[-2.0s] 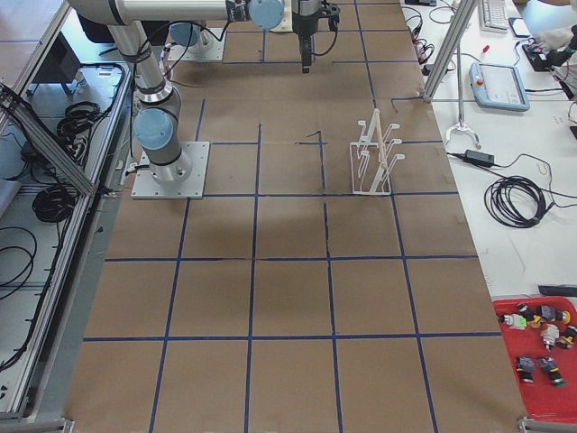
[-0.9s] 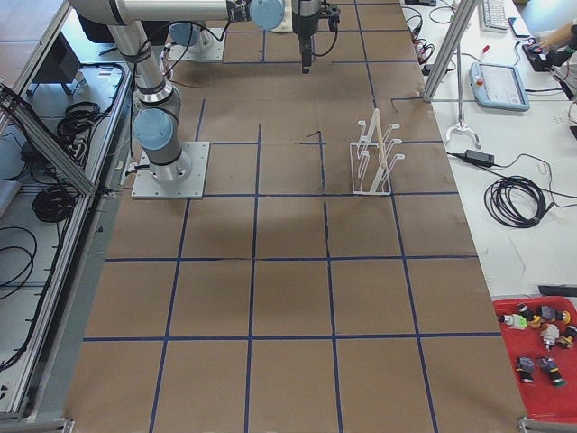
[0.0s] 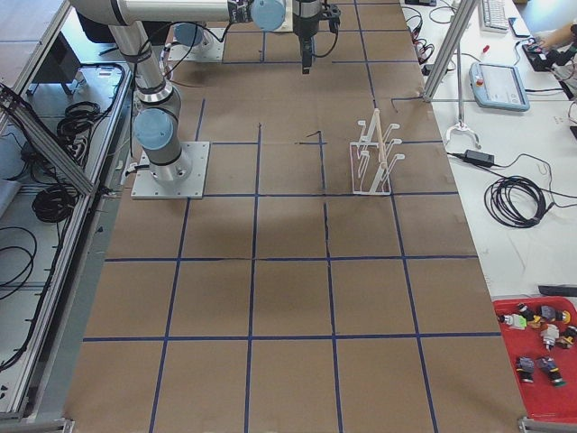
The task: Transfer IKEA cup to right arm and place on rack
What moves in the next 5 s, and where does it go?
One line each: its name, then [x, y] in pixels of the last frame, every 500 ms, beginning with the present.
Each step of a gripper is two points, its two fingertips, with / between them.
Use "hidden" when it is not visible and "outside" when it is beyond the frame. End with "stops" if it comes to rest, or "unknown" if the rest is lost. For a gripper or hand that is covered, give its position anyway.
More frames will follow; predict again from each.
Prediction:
robot's left gripper: outside outside outside outside/[313, 5] [308, 7]/[309, 17] [307, 13]/[308, 23] [308, 17]/[308, 24] [308, 17]/[308, 18] [314, 0]/[314, 0] outside outside
robot's right gripper: [304, 55]/[306, 73] [305, 55]/[307, 73] [315, 54]/[317, 73] [325, 49]/[329, 70] [331, 37]/[331, 62] [333, 31]/[324, 57] [328, 29]/[319, 53] [328, 19]/[320, 44] stops

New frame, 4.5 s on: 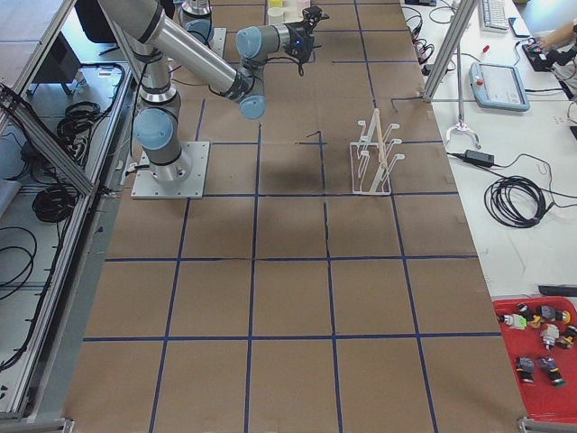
robot's left gripper: outside outside outside outside [346, 10]/[346, 10] [331, 23]/[330, 23] [324, 28]/[323, 28] stops
robot's right gripper: [328, 19]/[321, 44] [329, 23]/[322, 47] [330, 23]/[322, 47] [330, 22]/[322, 46] [330, 22]/[322, 47] [330, 23]/[322, 47] [333, 32]/[323, 55] [335, 31]/[323, 52] [337, 26]/[324, 47] [339, 24]/[325, 45] [343, 21]/[329, 42]

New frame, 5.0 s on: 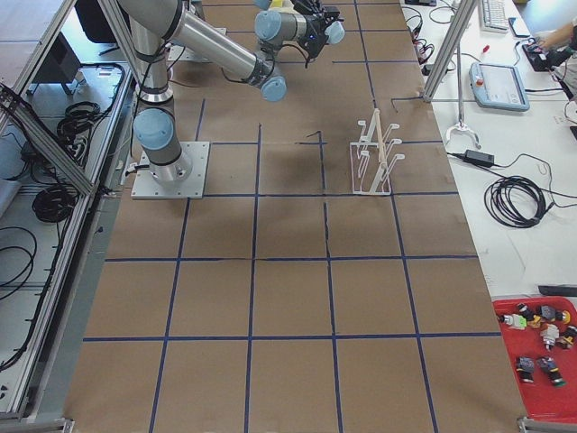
light blue cup: [333, 29] [333, 29] [333, 28] [334, 28] [337, 28] [340, 29] [352, 38] [366, 49] [380, 67] [394, 86] [402, 102]
robot's left gripper: [323, 25]/[323, 25] [323, 25]/[323, 25] [324, 24]/[323, 24] [327, 23]/[322, 23] [331, 19]/[317, 20] outside outside outside outside outside outside
robot's right gripper: [342, 22]/[329, 42] [343, 21]/[330, 41] [343, 22]/[332, 39] [343, 22]/[333, 37] [343, 22]/[333, 37] [348, 21]/[339, 37] [362, 25]/[354, 43] [374, 39]/[370, 60] [388, 58]/[388, 77] [404, 77]/[408, 92] [406, 97]/[411, 111]

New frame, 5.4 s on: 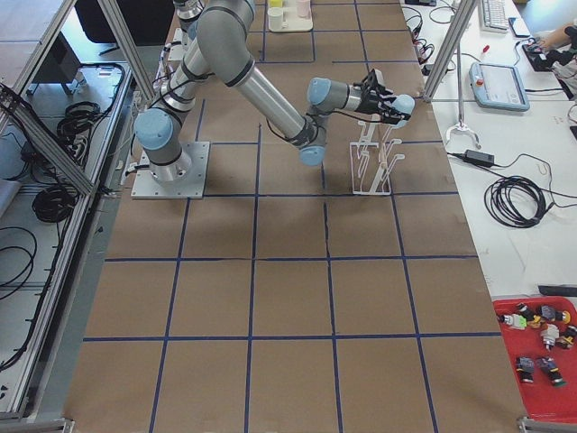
light blue cup: [401, 110] [401, 112] [400, 115] [399, 117] [393, 133] stops
robot's left gripper: outside outside/[277, 1] [279, 6]/[277, 16] [278, 15]/[277, 24] [278, 16]/[277, 23] [279, 16]/[279, 17] outside outside outside outside outside
robot's right gripper: [406, 103]/[410, 117] [405, 106]/[410, 120] [406, 108]/[410, 122] [405, 109]/[410, 124] [404, 105]/[409, 124] [405, 88]/[412, 106] [390, 57]/[396, 77] [367, 36]/[370, 62] [350, 32]/[350, 60] [339, 27]/[336, 55] [339, 27]/[333, 54]

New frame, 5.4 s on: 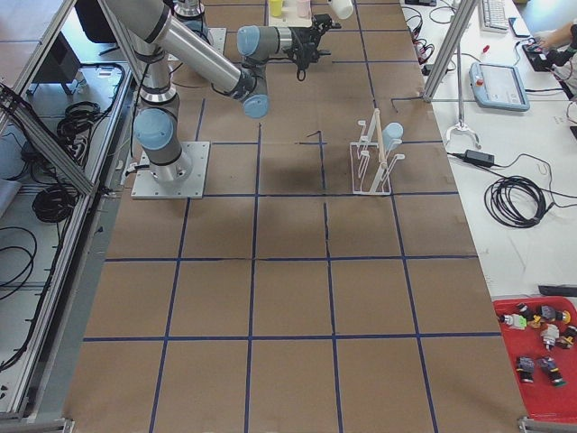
white cup: [341, 5] [331, 12] [326, 17] [325, 18] stops
robot's left gripper: [335, 0]/[334, 0] [319, 14]/[318, 14] stops
robot's right gripper: [340, 28]/[331, 52] [340, 31]/[329, 52] [333, 31]/[320, 50] [329, 30]/[316, 48] [331, 24]/[317, 42] [335, 19]/[320, 37] [341, 19]/[325, 37] [341, 17]/[326, 35] stops

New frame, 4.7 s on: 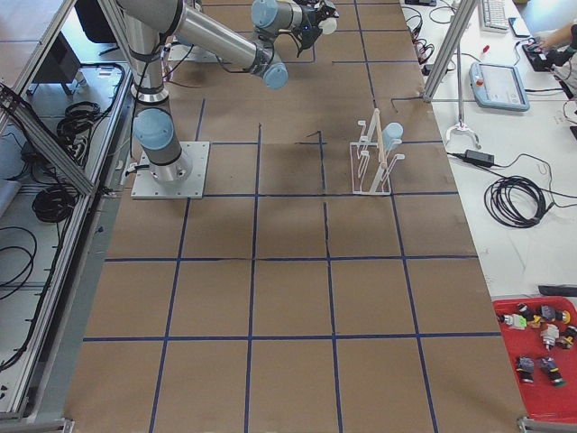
white cup: [326, 22] [326, 22] [330, 23] [336, 26] [355, 43] [373, 61] [390, 84] [406, 107] [414, 124] [411, 135] [409, 146]
robot's left gripper: [317, 16]/[316, 16] [321, 15]/[313, 14] [328, 8]/[310, 5] outside outside outside outside stops
robot's right gripper: [338, 18]/[326, 31] [337, 18]/[326, 31] [337, 18]/[327, 30] [346, 20]/[335, 34] [366, 33]/[358, 50] [381, 54]/[376, 73] [395, 78]/[395, 97] [416, 101]/[419, 118] [420, 119]/[424, 135] [419, 136]/[422, 152] [415, 141]/[419, 157]

